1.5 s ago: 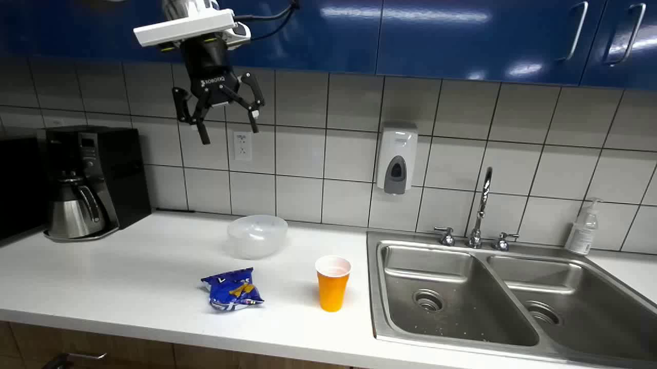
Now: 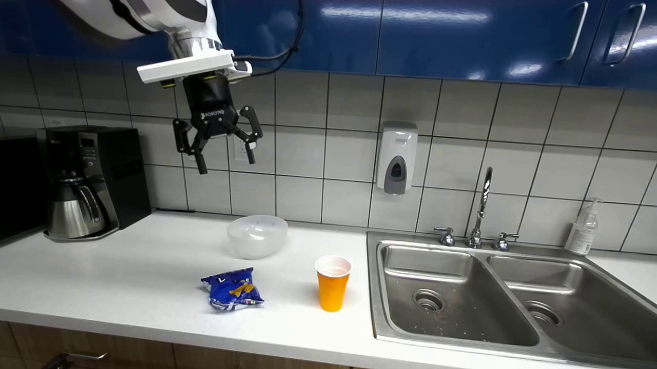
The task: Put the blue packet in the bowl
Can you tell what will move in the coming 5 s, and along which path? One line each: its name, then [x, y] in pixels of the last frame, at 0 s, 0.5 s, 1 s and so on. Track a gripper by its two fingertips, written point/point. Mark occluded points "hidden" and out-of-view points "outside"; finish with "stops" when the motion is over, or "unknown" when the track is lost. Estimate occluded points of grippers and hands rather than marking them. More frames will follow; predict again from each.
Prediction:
gripper: [252, 163]/[207, 173] [242, 197]/[197, 206] [234, 225]/[194, 231] [236, 240]/[204, 240] [234, 262]/[209, 256] [238, 268]/[220, 258] [235, 276]/[222, 262] [234, 287]/[223, 273] [232, 286]/[222, 272] [228, 286]/[220, 274] [226, 278]/[224, 274]

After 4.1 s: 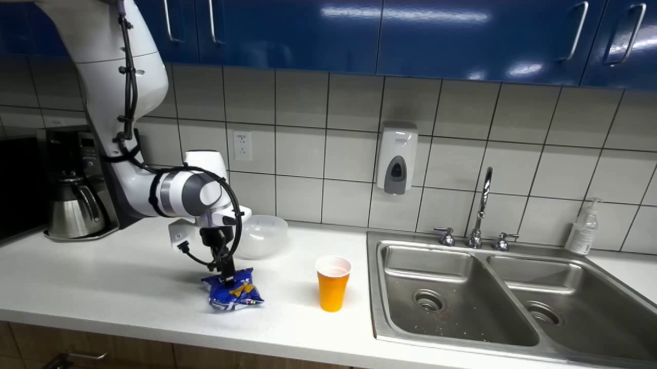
blue snack packet: [232, 290] [232, 288] [232, 286] [232, 284] [232, 267] [235, 239] [247, 224] [258, 220] [265, 221] [264, 227] [263, 235]
gripper: [231, 286]/[221, 272] [228, 284]/[221, 275] [225, 276]/[225, 275] [224, 278]/[224, 278] [226, 261]/[226, 261] [223, 228]/[223, 228] [244, 214]/[244, 214] [257, 214]/[256, 214] [260, 215]/[260, 215] [261, 221]/[261, 221] [262, 219]/[254, 217]

